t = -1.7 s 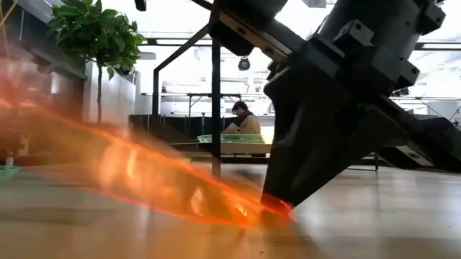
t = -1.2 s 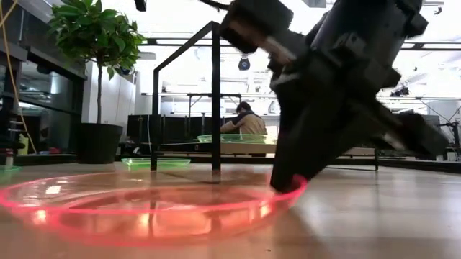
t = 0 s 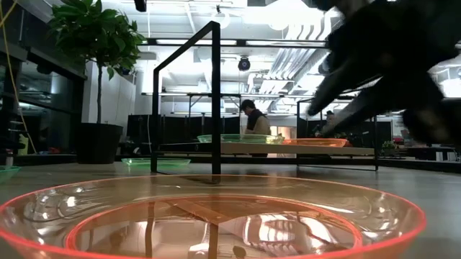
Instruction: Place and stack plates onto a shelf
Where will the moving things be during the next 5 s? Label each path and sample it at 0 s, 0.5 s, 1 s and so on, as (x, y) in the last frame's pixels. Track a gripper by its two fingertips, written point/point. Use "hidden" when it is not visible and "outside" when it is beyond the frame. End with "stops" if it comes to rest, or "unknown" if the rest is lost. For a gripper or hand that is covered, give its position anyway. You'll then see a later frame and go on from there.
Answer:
translucent orange plate: (210, 224) (210, 224) (210, 224) (230, 132) (260, 12) (282, 41) (297, 110) (309, 117) (310, 124) (312, 131) (313, 139)
robot's right gripper: (311, 118)/(320, 130) (273, 172)/(303, 201) (306, 196)/(332, 220) (311, 195)/(311, 196) (343, 3)/(343, 3) (323, 59)/(323, 59) (330, 107)/(330, 107) (341, 107)/(341, 107) (337, 108)/(340, 109) (326, 104)/(341, 111) (317, 80)/(332, 89)

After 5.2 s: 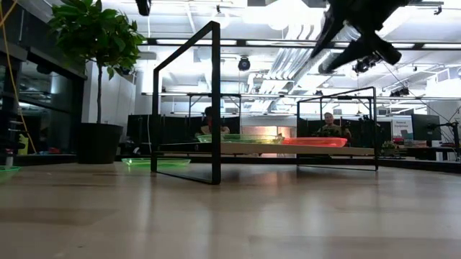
translucent green plate: (156, 163) (156, 163) (156, 163) (156, 163) (156, 163) (156, 163) (156, 163) (158, 162) (174, 121) (197, 72) (227, 52)
robot's left gripper: outside (155, 42)/(149, 32) (130, 107)/(125, 108) (128, 120)/(120, 123) (133, 120)/(122, 123) (129, 143)/(118, 146) (140, 149)/(129, 154) (145, 153)/(143, 154) (158, 126)/(158, 126) (189, 38)/(189, 38) (222, 13)/(222, 13)

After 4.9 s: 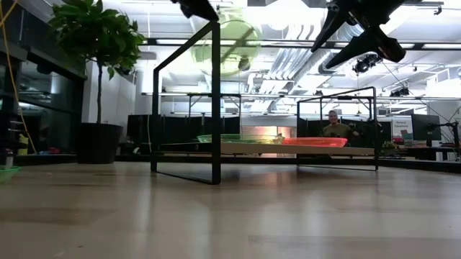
translucent green plate: (226, 45) (232, 79) (236, 113) (237, 137) stops
robot's left gripper: (217, 9)/(217, 9) (241, 44)/(241, 44) (244, 59)/(245, 59) (242, 67)/(246, 63) outside outside (2, 26)/outside (39, 117)/outside (41, 157)/(2, 155) (51, 125)/(24, 118) (8, 145)/outside
robot's right gripper: (313, 53)/(326, 66) (313, 53)/(325, 66) (315, 56)/(328, 68) (315, 55)/(328, 68) (306, 38)/(317, 53) outside/(322, 2) outside outside/(351, 8) outside/(364, 19) outside/(360, 19) outside/(356, 20)

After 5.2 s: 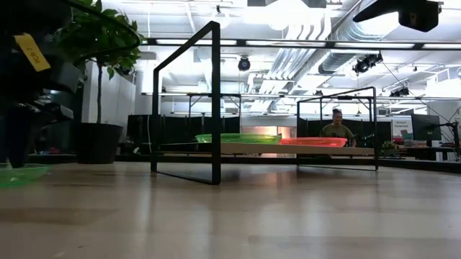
translucent green plate: (13, 176) (17, 164) (22, 166) (26, 174) (26, 174) (28, 174) (36, 97) hidden hidden (243, 112) (238, 118)
robot's left gripper: (18, 147)/outside (46, 134)/(27, 133) (32, 152)/(10, 152) (63, 136)/(50, 138) (55, 150)/(42, 150) (40, 155)/(37, 155) (52, 79)/(52, 79) outside (201, 24)/(201, 24) (226, 83)/(226, 83) (220, 93)/(220, 93)
robot's right gripper: outside/(355, 19) outside/(354, 19) outside/(354, 19) outside/(354, 18) outside/(354, 18) outside/(354, 18) outside/(354, 19) outside/(353, 17) outside outside outside

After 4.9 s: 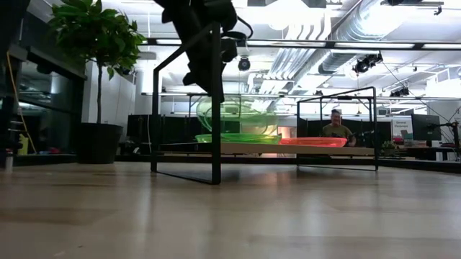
translucent green plate: (238, 117) (239, 120) (240, 126) (240, 137) stops
robot's left gripper: (222, 90)/(222, 90) (220, 99)/(221, 98) (226, 93)/(232, 87) (232, 64)/(239, 54) outside outside outside outside outside (114, 1)/(114, 1) (115, 5)/(115, 5)
robot's right gripper: outside outside outside outside outside outside outside outside (370, 15)/(370, 15) (381, 20)/(381, 20) (376, 37)/(376, 37)

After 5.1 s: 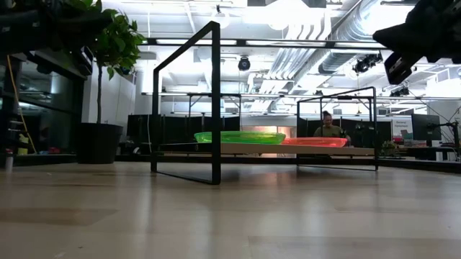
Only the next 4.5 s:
robot's left gripper: (115, 5)/(115, 5) (115, 6)/(115, 5) (115, 6)/(115, 6) (116, 21)/(116, 20) stops
robot's right gripper: (376, 37)/(376, 37) (367, 60)/(367, 60) (367, 61)/(367, 61) (372, 56)/(372, 56) stops

